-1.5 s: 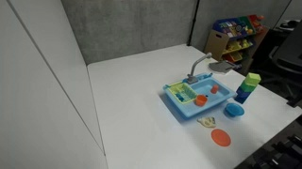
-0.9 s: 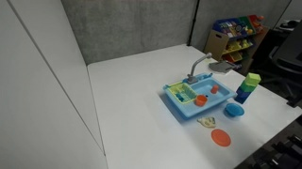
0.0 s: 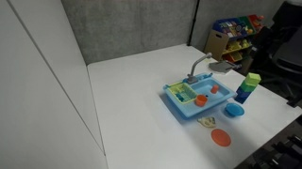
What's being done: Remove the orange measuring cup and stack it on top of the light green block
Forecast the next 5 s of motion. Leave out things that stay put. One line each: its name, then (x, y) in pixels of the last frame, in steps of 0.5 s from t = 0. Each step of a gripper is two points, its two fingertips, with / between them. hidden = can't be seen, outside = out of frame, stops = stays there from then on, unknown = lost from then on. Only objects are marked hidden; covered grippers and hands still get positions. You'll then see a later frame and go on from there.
gripper: (269, 54)/(252, 57) (246, 62)/(230, 64) (235, 72)/(221, 74) (231, 74)/(217, 76) (230, 74)/(216, 76) (223, 77)/(212, 80) (218, 79)/(209, 84) (215, 82)/(206, 87) (214, 82)/(205, 88) (215, 81)/(207, 86) (218, 82)/(210, 87)

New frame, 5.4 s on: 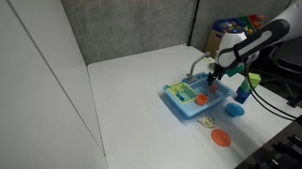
small orange measuring cup: (214, 88) (214, 88) (214, 88) (214, 88) (215, 88) (214, 88) (213, 87) (222, 79) (231, 70) (241, 63) (254, 65)
gripper: (219, 80)/(210, 85) (220, 83)/(211, 88) (220, 84)/(211, 90) (219, 86)/(210, 91) (219, 85)/(210, 90) (217, 86)/(211, 90) (216, 85)/(212, 87) (219, 76)/(215, 78) (230, 66)/(225, 68) (247, 60)/(241, 62) (261, 61)/(254, 63)

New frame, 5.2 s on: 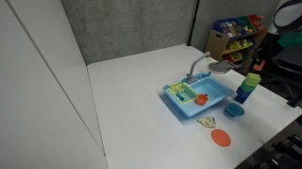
small orange measuring cup: (259, 65) (264, 70) (262, 72) (260, 72) (257, 72) stops
gripper: (265, 64)/(259, 65) (269, 69)/(263, 70) (267, 71)/(261, 72) (264, 69)/(258, 70) (261, 71)/(256, 72) (261, 71)/(255, 72) (261, 71)/(255, 72) (266, 68)/(253, 70) (264, 64)/(250, 66) (257, 63)/(244, 67) (261, 66)/(248, 72)

